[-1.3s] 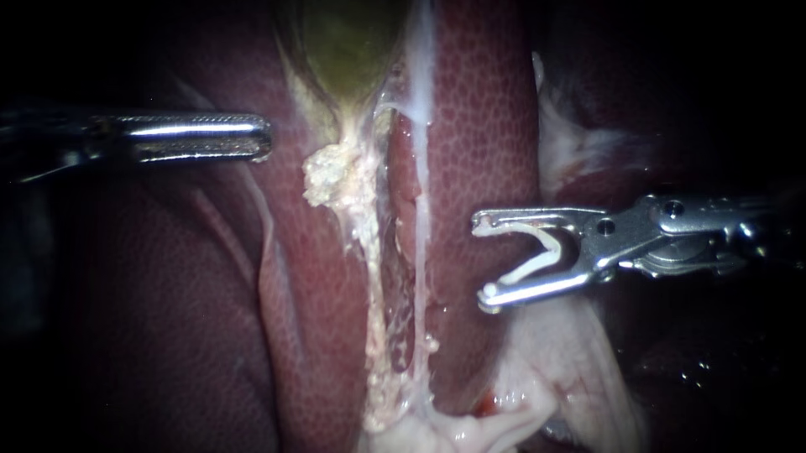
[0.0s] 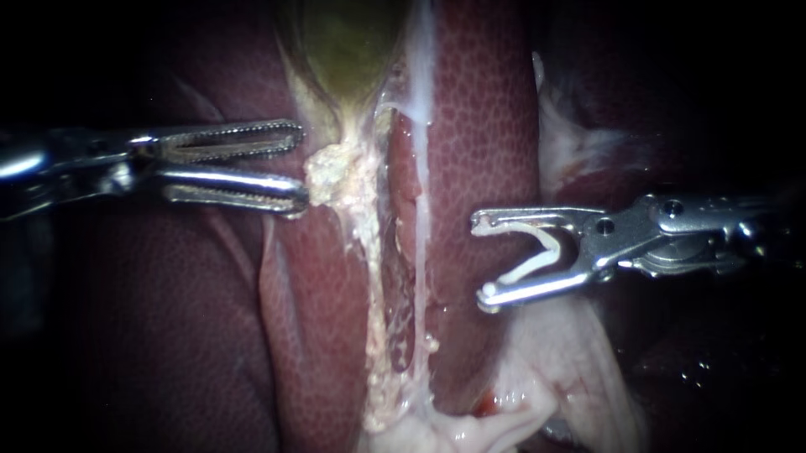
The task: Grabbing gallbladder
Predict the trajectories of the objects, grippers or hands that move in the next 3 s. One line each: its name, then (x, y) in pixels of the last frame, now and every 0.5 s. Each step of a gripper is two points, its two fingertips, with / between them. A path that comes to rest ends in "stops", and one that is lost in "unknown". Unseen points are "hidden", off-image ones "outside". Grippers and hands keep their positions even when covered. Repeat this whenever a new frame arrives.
green gallbladder with pale neck: (346, 82) (346, 82) (346, 82) (345, 81) (340, 77) (335, 73) (334, 72)
left gripper: (302, 132)/(306, 196) (331, 147)/(338, 221) (350, 175)/(350, 187) (340, 173)/(340, 184) (308, 152)/(307, 164) (277, 131)/(276, 144) (273, 127)/(272, 141)

